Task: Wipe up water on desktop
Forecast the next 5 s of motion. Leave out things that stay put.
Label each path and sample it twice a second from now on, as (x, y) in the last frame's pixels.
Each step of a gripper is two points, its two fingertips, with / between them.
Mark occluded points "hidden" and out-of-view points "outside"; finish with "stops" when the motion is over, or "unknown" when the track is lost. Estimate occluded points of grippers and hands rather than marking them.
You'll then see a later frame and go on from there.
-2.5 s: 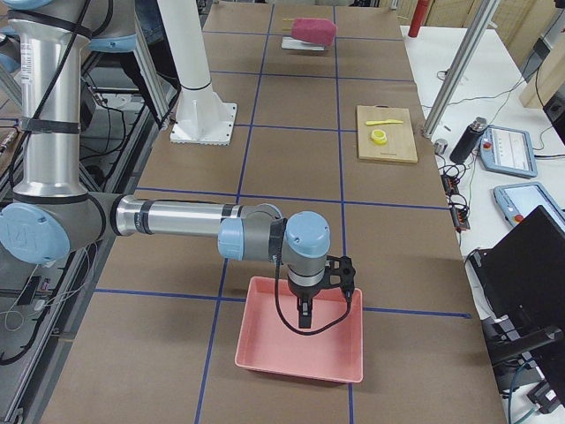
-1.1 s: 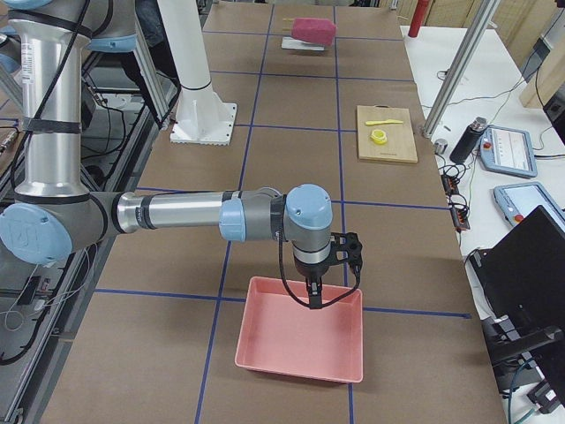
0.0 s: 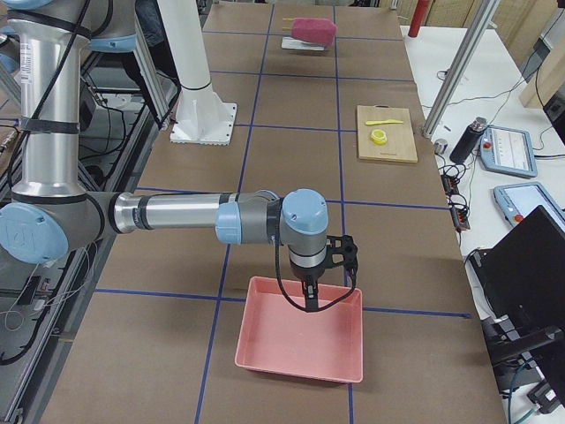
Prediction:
pink and grey cloth: (313, 32) (313, 32) (313, 32) (313, 32) (313, 32) (313, 32) (314, 32) (315, 31) (315, 30) (319, 29) (332, 24)
robot's left gripper: outside outside (341, 3)/(339, 10) (341, 16)/(340, 21) (338, 23)/(337, 27) (334, 25)/(333, 28) (333, 27)/(332, 30) (332, 29)/(331, 30) (332, 30)/(332, 30) (336, 25)/(336, 25) (344, 10)/(344, 10)

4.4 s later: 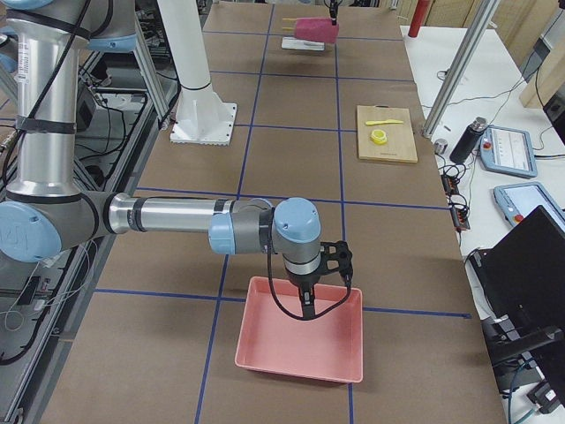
pink and grey cloth: (316, 30) (329, 25) (341, 20) (354, 15) (353, 31) (352, 41) (351, 50) (355, 57) (350, 63) (341, 68) (331, 74)
robot's left gripper: (334, 27)/(334, 27) (341, 14)/(341, 14) (354, 1)/(354, 1) outside (362, 17)/(362, 17) (361, 28)/(361, 28) (362, 36)/(362, 36) (366, 40)/(366, 40) (362, 50)/(362, 50) (348, 57)/(349, 57) (338, 62)/(338, 61)
robot's right gripper: (306, 280)/(310, 312) (309, 276)/(314, 308) (312, 259)/(317, 291) (322, 244)/(330, 275) (335, 206)/(346, 233) (339, 164)/(351, 187) (336, 126)/(345, 145) (323, 106)/(332, 123) (317, 97)/(325, 113) (316, 94)/(323, 110) (317, 95)/(323, 108)

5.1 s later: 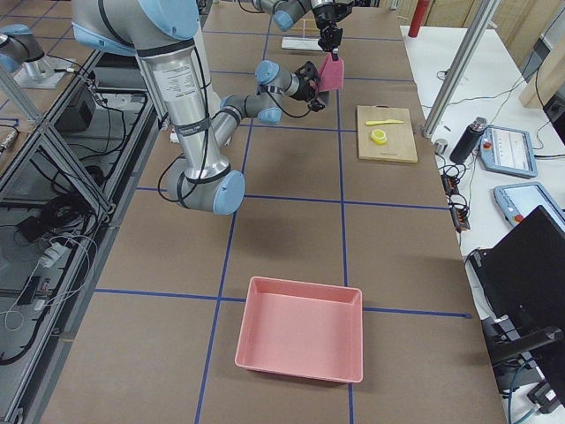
pink and grey cloth: (330, 74) (324, 77) (322, 80) (320, 82) (318, 83) (317, 90) (316, 99) (315, 109) (317, 112) stops
robot's left gripper: (337, 62)/(338, 61) (331, 64)/(331, 63) (324, 68)/(324, 67) (324, 68)/(324, 68) (324, 69)/(324, 69) (324, 68)/(325, 67) (330, 61)/(338, 56) (343, 38)/(351, 33) (349, 18)/(355, 15) (352, 4)/(353, 5) outside
robot's right gripper: (317, 95)/(323, 108) (317, 94)/(323, 107) (317, 94)/(323, 106) (321, 99)/(322, 101) (321, 99)/(321, 99) (321, 100)/(322, 100) (322, 102)/(322, 102) (324, 105)/(324, 105) (327, 111)/(327, 111) stops

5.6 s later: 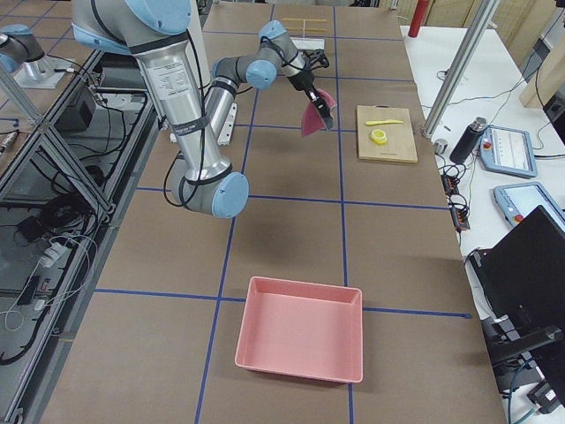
pink and grey cloth: (319, 113) (320, 133) (322, 153) (325, 176) (331, 210) (338, 243) (335, 248) (325, 229) (314, 209) (311, 218) (318, 247)
robot's right gripper: (324, 112)/(324, 112) (316, 134)/(316, 134) (313, 153)/(313, 154) (328, 178)/(328, 178) (339, 230)/(339, 230) (353, 270)/(353, 270) (348, 244)/(349, 244) (328, 195)/(328, 195) (315, 190)/(315, 190) (314, 226)/(314, 226) (325, 275)/(325, 275)

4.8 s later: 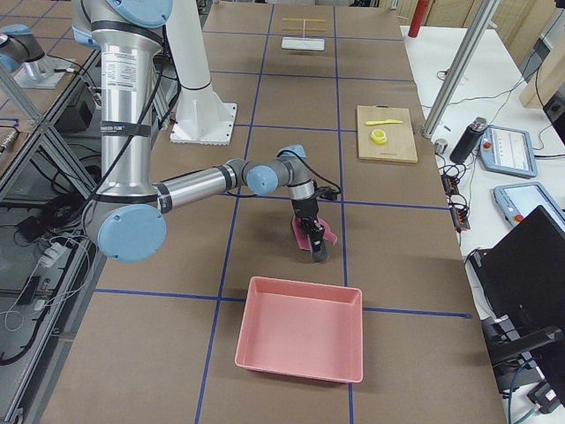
pink and grey cloth: (313, 237) (324, 259) (323, 234) (320, 204) (319, 177) (326, 164) (328, 195) (328, 237) (323, 282) (315, 321) (318, 321)
robot's right gripper: (317, 251)/(318, 251) (341, 284)/(341, 284) (345, 249)/(346, 249) (330, 198)/(331, 198) (319, 173)/(319, 173) (325, 162)/(325, 163) (337, 181)/(337, 182) (335, 224)/(335, 224) (311, 284)/(311, 285) (309, 319)/(309, 320) (322, 291)/(326, 308)

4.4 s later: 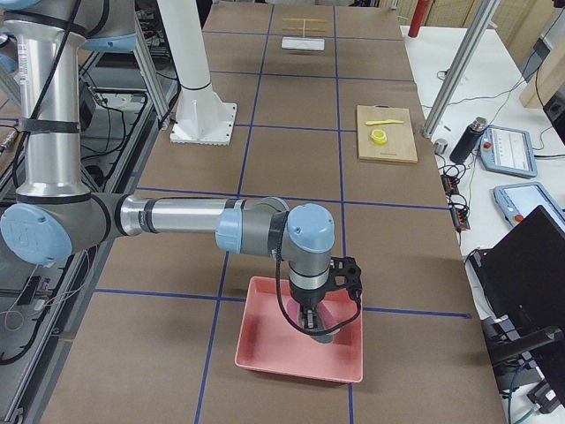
robot's right gripper: (307, 317)/(307, 318) (318, 303)/(320, 312) (323, 276)/(330, 308) (311, 285)/(316, 318) (307, 286)/(311, 319) stops

